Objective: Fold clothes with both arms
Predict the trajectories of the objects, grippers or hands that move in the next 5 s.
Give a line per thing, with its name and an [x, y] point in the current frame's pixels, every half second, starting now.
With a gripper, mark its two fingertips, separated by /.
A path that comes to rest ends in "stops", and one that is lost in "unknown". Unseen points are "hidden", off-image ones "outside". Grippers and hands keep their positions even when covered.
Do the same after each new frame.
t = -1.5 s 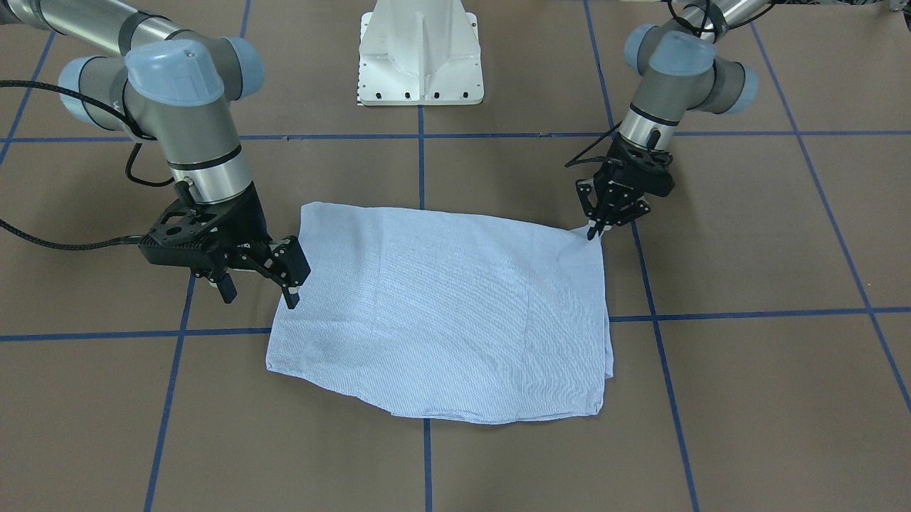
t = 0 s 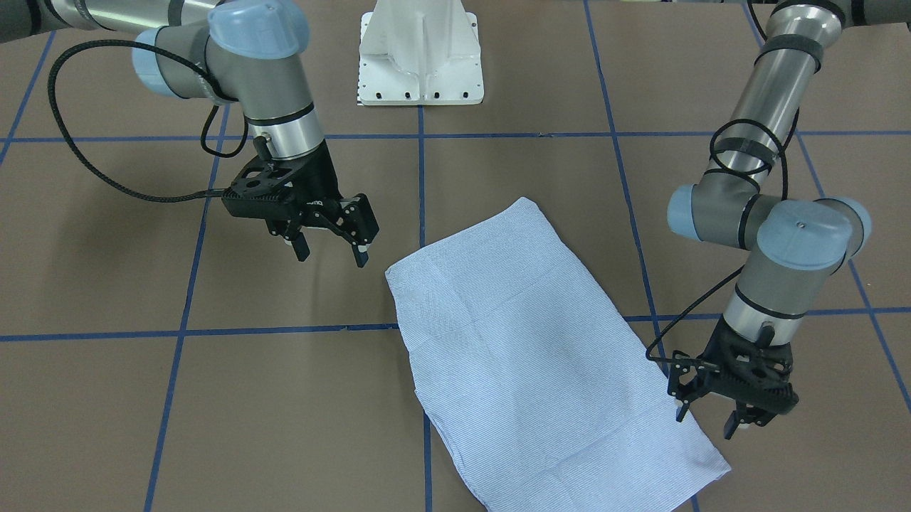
robot's left gripper: [721, 434]/[682, 420] [747, 389]/[683, 368] [739, 376]/[677, 358] [736, 374]/[674, 356] [736, 374]/[675, 356] [738, 373]/[676, 355] [738, 373]/[677, 355] [739, 372]/[678, 355] [740, 372]/[679, 354] [740, 370]/[680, 353] [690, 324]/[635, 306]
robot's right gripper: [362, 264]/[308, 259] [409, 265]/[363, 248] [439, 265]/[403, 245] [444, 268]/[412, 249] [443, 268]/[411, 249] [439, 273]/[409, 255] [436, 276]/[406, 258] [438, 278]/[409, 260] [435, 277]/[415, 264] [429, 272]/[428, 271] [435, 271]/[434, 270]

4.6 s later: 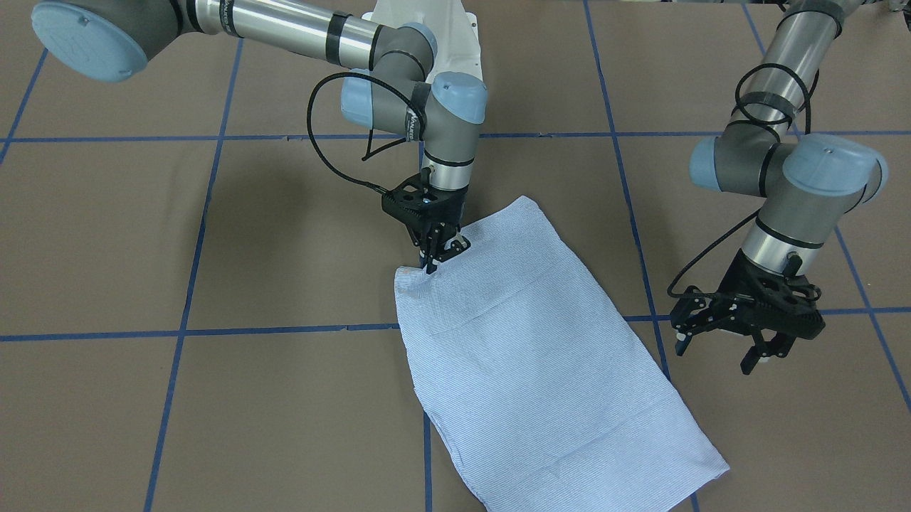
light blue striped cloth: [542, 370] [542, 370] [542, 370] [542, 370] [542, 370] [542, 370] [542, 370] [542, 370] [542, 369] [541, 368] [516, 350]
robot's left gripper: [740, 370]/[679, 352] [678, 311]/[625, 294] [597, 227]/[554, 216] [545, 204]/[510, 200] [525, 205]/[507, 204] [540, 212]/[516, 211] [551, 214]/[520, 216] [547, 217]/[518, 219] [534, 218]/[522, 218] [521, 214]/[518, 214] [483, 196]/[482, 196]
robot's right gripper: [430, 271]/[428, 270] [435, 271]/[434, 270] [436, 271]/[434, 270] [436, 271]/[434, 270] [436, 271]/[434, 270] [434, 271]/[433, 270] [432, 272]/[431, 271] [433, 271]/[432, 270] [433, 271]/[431, 270] [429, 271]/[428, 270] [399, 250]/[398, 249]

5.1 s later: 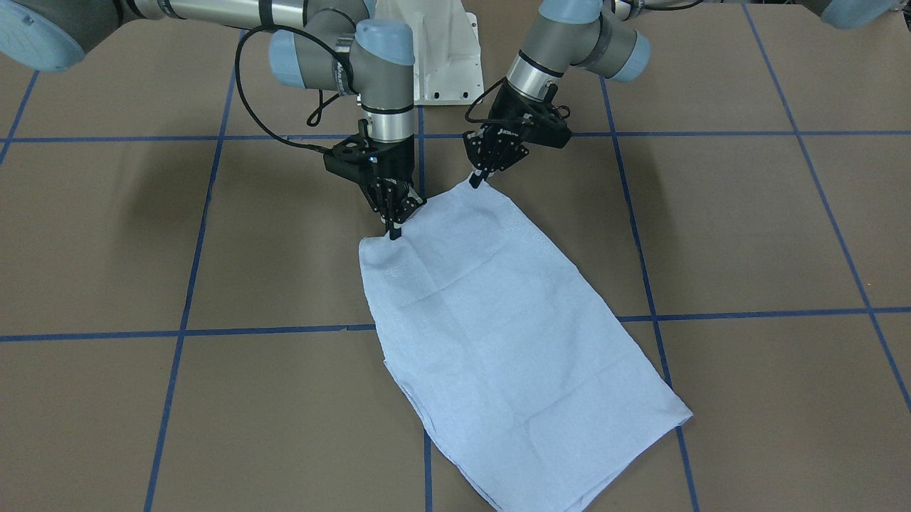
light blue striped cloth: [510, 346] [469, 281] [441, 232] [437, 213] [437, 210] [444, 230] [450, 250] [454, 262] [455, 268] [458, 274] [460, 279]
robot's left gripper: [474, 187]/[474, 187] [446, 139]/[446, 139] [446, 73]/[445, 73] [454, 48]/[454, 48] [460, 56]/[459, 56] [489, 108]/[488, 108] [525, 180]/[524, 180] [540, 248]/[540, 248] [558, 278]/[557, 278] [562, 290]/[561, 290] [582, 293]/[548, 287]
robot's right gripper: [394, 238]/[393, 237] [383, 150]/[381, 150] [374, 84]/[373, 83] [365, 74]/[364, 74] [365, 88]/[364, 87] [375, 138]/[373, 138] [402, 223]/[400, 222] [424, 280]/[422, 279] [438, 314]/[436, 313] [449, 328]/[437, 325] [482, 327]/[431, 314]

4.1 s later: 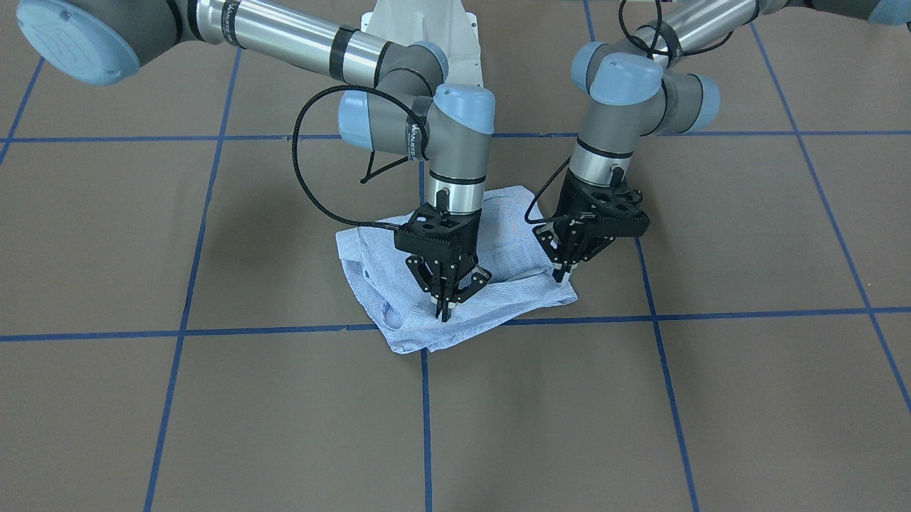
robot's left gripper: [559, 280]/[558, 280] [566, 295]/[560, 295] [591, 288]/[546, 279] [608, 283]/[556, 270] [637, 259]/[584, 242] [642, 255]/[590, 237] [642, 256]/[590, 238] [642, 256]/[590, 238] [643, 255]/[591, 238] [645, 249]/[593, 231] [688, 214]/[632, 193]
robot's right gripper: [444, 319]/[442, 319] [456, 331]/[432, 324] [487, 322]/[433, 310] [488, 315]/[433, 305] [422, 297]/[367, 291] [404, 259]/[352, 254] [405, 255]/[356, 249] [406, 261]/[358, 256] [410, 259]/[361, 254] [368, 249]/[309, 244] [195, 273]/[120, 279]

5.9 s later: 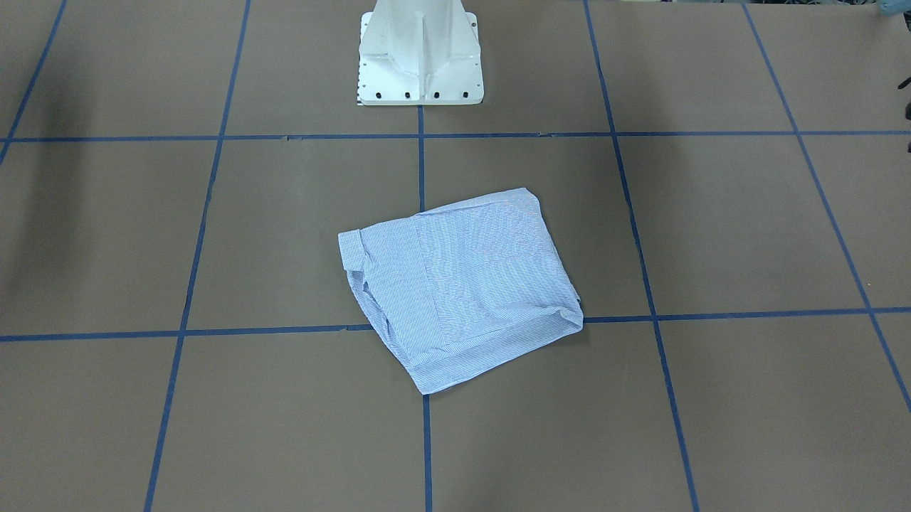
robot's left gripper: outside outside outside outside outside/[910, 128] stops

